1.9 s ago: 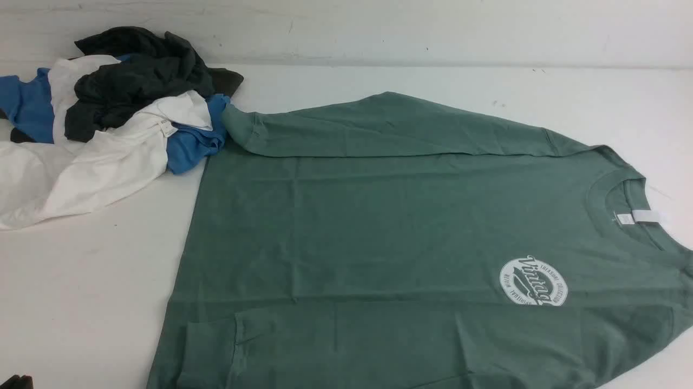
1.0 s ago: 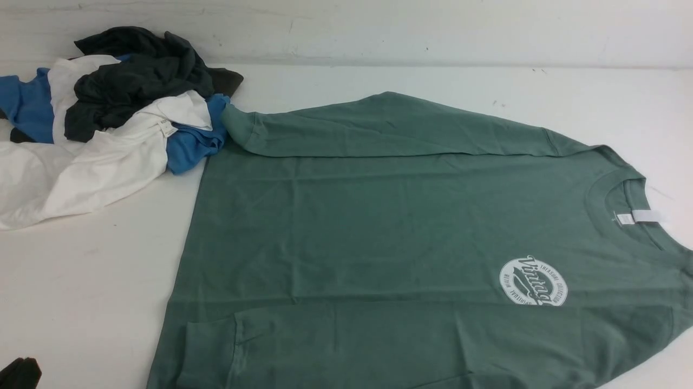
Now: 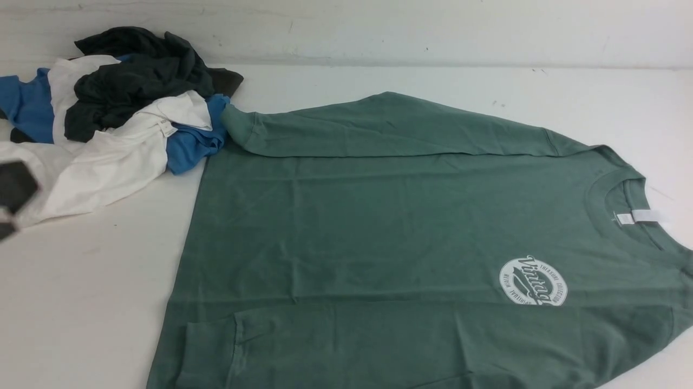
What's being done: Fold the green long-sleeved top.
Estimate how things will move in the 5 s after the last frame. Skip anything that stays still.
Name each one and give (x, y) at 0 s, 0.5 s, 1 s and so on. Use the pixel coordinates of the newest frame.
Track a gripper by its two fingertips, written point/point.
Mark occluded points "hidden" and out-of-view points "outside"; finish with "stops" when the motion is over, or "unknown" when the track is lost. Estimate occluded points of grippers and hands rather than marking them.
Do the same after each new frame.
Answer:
green long-sleeved top: (412, 257) (412, 257) (412, 257) (412, 257) (412, 257) (412, 256) (412, 254) (401, 246) stops
robot's left gripper: (27, 177)/(27, 177) (171, 376)/(171, 376) (182, 340)/(183, 340) (180, 330)/(217, 330) (188, 336)/(214, 336) (197, 340)/(198, 340) (213, 209)/(213, 209) (224, 116)/(224, 116) (224, 147)/(224, 147) (217, 155)/(225, 158) (199, 164)/(201, 165)
robot's right gripper: outside outside outside (663, 356)/(663, 356) (663, 356)/(663, 356) (662, 355)/(662, 355) (658, 347)/(658, 347) (644, 326)/(644, 326) (646, 328)/(646, 328) (634, 350)/(634, 350) (536, 379)/(560, 364)

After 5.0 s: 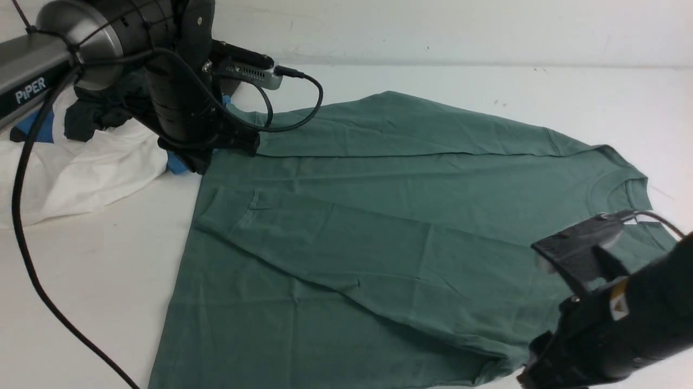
green long-sleeved top: (401, 246) (401, 246) (414, 261) (429, 279) (436, 286) (436, 286) (436, 286) (436, 286) (436, 287) (436, 291) (436, 295)
robot's left gripper: (199, 164)/(201, 165) (218, 130)/(218, 130) (184, 210)/(184, 210) (175, 235)/(175, 235) (203, 190)/(203, 190) (231, 156)/(234, 156) (236, 163)/(269, 160) (257, 160)/(264, 159) (235, 130)/(237, 130) (236, 166)/(238, 166) (220, 302)/(222, 303)
robot's right gripper: (536, 379)/(560, 364) (490, 366)/(518, 347) outside outside outside outside outside outside (630, 359)/(635, 357) (688, 290)/outside (644, 291)/(650, 289)

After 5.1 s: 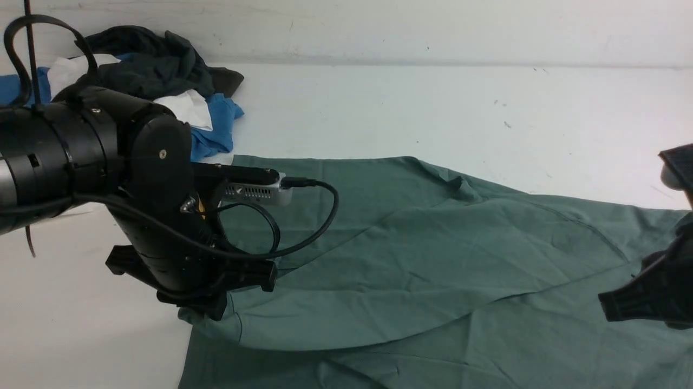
robot's left gripper: (216, 310)/(218, 311) (196, 314)/(217, 318) (213, 327)/(220, 329) (230, 323)/(230, 323) (220, 323)/(220, 323) (216, 318)/(216, 318) (204, 333)/(204, 333) (179, 315)/(179, 315) (139, 375)/(139, 375) outside outside
robot's right gripper: (641, 293)/(647, 291) (639, 295)/(644, 294) (619, 230)/(624, 229) (494, 156)/(510, 152) (452, 186)/(474, 181) (467, 156)/(468, 155) (478, 147)/(487, 144) (512, 81)/(537, 72) (575, 91)/(579, 90) (602, 356)/(602, 356) (609, 377)/(609, 377)

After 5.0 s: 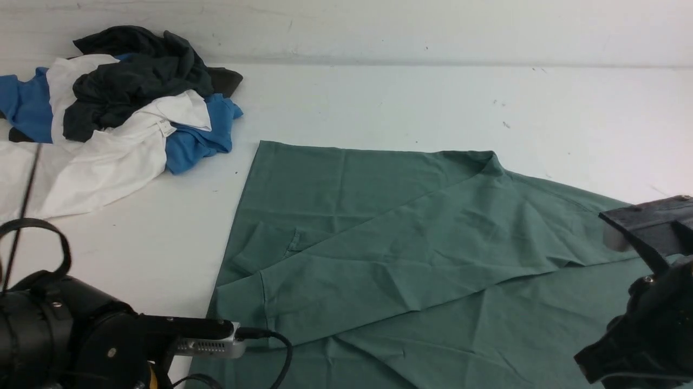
green long-sleeved top: (445, 292) (444, 292) (440, 291) (436, 277) (432, 262) (419, 224) (416, 216) stops
robot's left gripper: outside outside outside outside (141, 321)/(145, 321) (177, 111)/(180, 111) (204, 137)/(207, 137) (179, 114)/(209, 115) (259, 127)/(259, 127) (249, 231)/(249, 231) (238, 227)/(238, 227)
robot's right gripper: (609, 377)/(609, 377) (600, 381)/(600, 381) outside outside (612, 359)/(614, 358) (543, 130)/(544, 129) (482, 159)/(490, 154) (488, 173)/(515, 158) (633, 138)/(634, 138) (678, 208)/outside (665, 242)/(681, 245)

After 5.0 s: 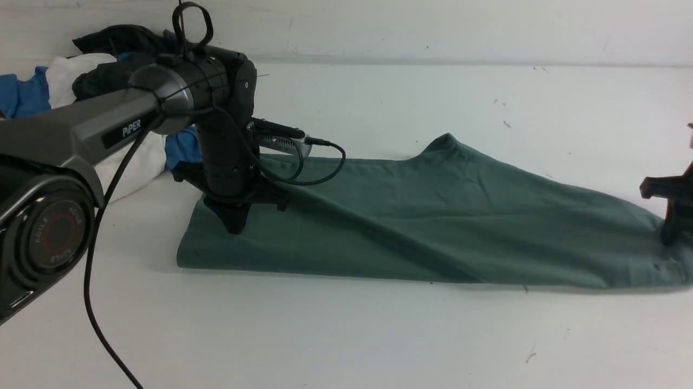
green long-sleeved top: (417, 218) (423, 219) (424, 219) (424, 219) (419, 214) (415, 211) (418, 214) (418, 214) (421, 213) (429, 210) (432, 210)
robot's left gripper: (238, 227)/(238, 227) (208, 187)/(208, 187) (205, 116)/(215, 117) (214, 148)/(243, 149) (237, 147)/(238, 147) (233, 119)/(236, 119) (204, 119)/(229, 116) (204, 149)/(229, 147) (202, 157)/(228, 155) (200, 163)/(226, 161) (224, 149)/(224, 149)
robot's right gripper: (665, 242)/(681, 245) (690, 228)/outside (685, 215)/outside (678, 182)/outside (677, 182)/outside (663, 182)/outside (557, 149)/(594, 152) (440, 132)/(468, 127) (455, 132)/(457, 131) (470, 141)/(473, 141) (479, 92)/(508, 90)

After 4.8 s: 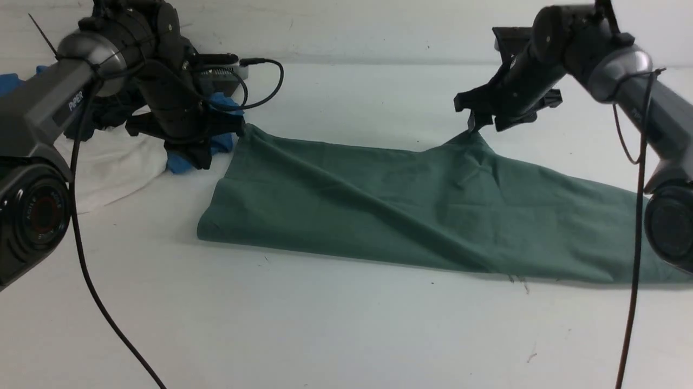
green long-sleeved top: (432, 210) (432, 210) (414, 220) (410, 221) (410, 221) (450, 220) (462, 212) (410, 220) (405, 225) stops
robot's left gripper: (206, 163)/(208, 163) (255, 182)/(255, 182) (212, 236)/(212, 236) (172, 204)/(172, 204) (172, 182)/(172, 182) (153, 139)/(153, 139) (140, 126)/(140, 126) (148, 126)/(148, 126) (148, 126)/(148, 126) (149, 126)/(149, 126) (259, 174)/(259, 174)
robot's right gripper: (471, 126)/(495, 125) (484, 136)/(486, 136) (600, 198)/(600, 198) (673, 214)/outside (636, 240)/(683, 249) outside (665, 54)/(673, 54) (385, 127)/(392, 127) (317, 201)/(326, 200) (303, 194)/(340, 189) (449, 121)/(450, 121)

